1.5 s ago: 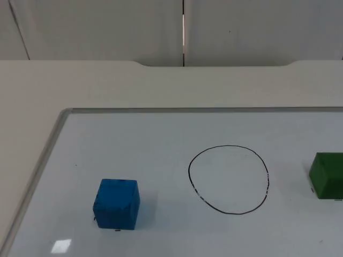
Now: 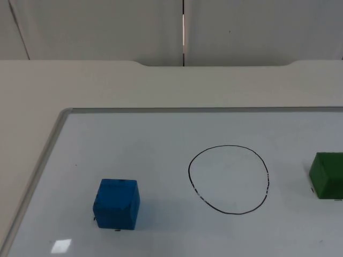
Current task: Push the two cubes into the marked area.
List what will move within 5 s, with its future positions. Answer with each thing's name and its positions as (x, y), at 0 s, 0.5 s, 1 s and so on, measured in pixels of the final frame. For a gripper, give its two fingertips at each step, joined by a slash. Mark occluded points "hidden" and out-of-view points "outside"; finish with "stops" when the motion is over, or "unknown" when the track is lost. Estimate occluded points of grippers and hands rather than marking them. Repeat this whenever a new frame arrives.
blue cube: (117, 204) (117, 204) (117, 204) (117, 204) (117, 204) (117, 204) (117, 204) (118, 204) (121, 205) (122, 205) (133, 203)
robot's left gripper: outside outside outside (5, 213)/(5, 213) (39, 239)/(39, 239) (74, 214)/(74, 214) (83, 214)/(83, 214) (97, 218)/(97, 218) (99, 218)/(99, 218) (99, 215)/(99, 215) (112, 213)/(112, 213)

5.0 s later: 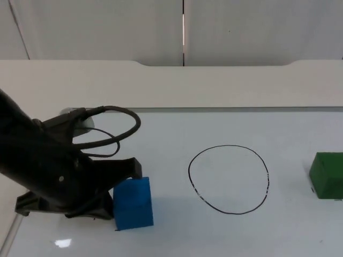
blue cube: (133, 203) (143, 203) (152, 203) (162, 202) (169, 201) (176, 200) (182, 198) (191, 197) (192, 197) (195, 195) (207, 184)
robot's left gripper: (112, 213)/(112, 213) (116, 217)/(116, 217) (127, 213)/(127, 213) (140, 213)/(140, 213) (150, 211)/(150, 211) (156, 214)/(156, 214) (162, 213)/(162, 213) (173, 212)/(173, 212) (176, 214)/(176, 214) (183, 218)/(183, 218) (192, 197)/(192, 197)

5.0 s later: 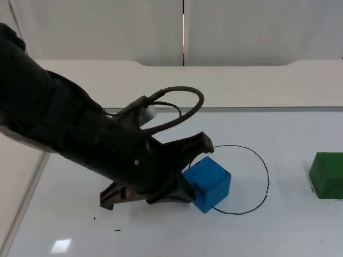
blue cube: (207, 184) (210, 181) (213, 177) (213, 176) (215, 175) (220, 175) stops
robot's left gripper: (192, 197)/(192, 197) (199, 191)/(199, 191) (190, 187)/(190, 187) (190, 176)/(190, 176) (196, 178)/(196, 178) (204, 183)/(204, 183) (184, 174)/(184, 174) (142, 98)/(142, 98) (58, 62)/(58, 62) (6, 28)/(6, 28) outside

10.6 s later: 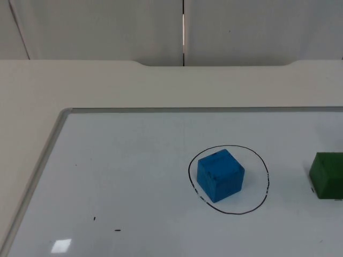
green cube: (331, 176) (331, 176) (328, 176) (325, 177) (323, 177) (323, 177) (315, 177) (302, 175) (294, 174) (285, 174) (278, 172)
robot's right gripper: outside outside outside outside outside outside outside outside (332, 171)/(332, 171) (328, 180)/(328, 180) (318, 175)/(318, 175)

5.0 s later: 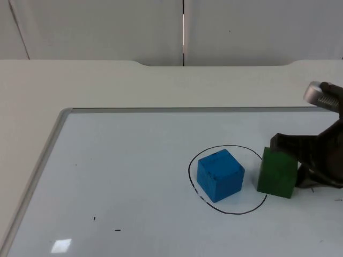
green cube: (278, 172) (273, 171) (269, 171) (262, 170) (258, 169) (257, 169) (257, 170) (256, 170) (251, 170) (248, 170) (248, 170)
robot's right gripper: (318, 175)/(318, 175) (311, 170)/(311, 170) (305, 169)/(305, 169) (298, 158)/(298, 158) (292, 152)/(292, 152) (291, 154)/(291, 154) (295, 169)/(295, 169) (293, 163)/(293, 163) (282, 153)/(282, 153) (326, 114)/(326, 114) outside

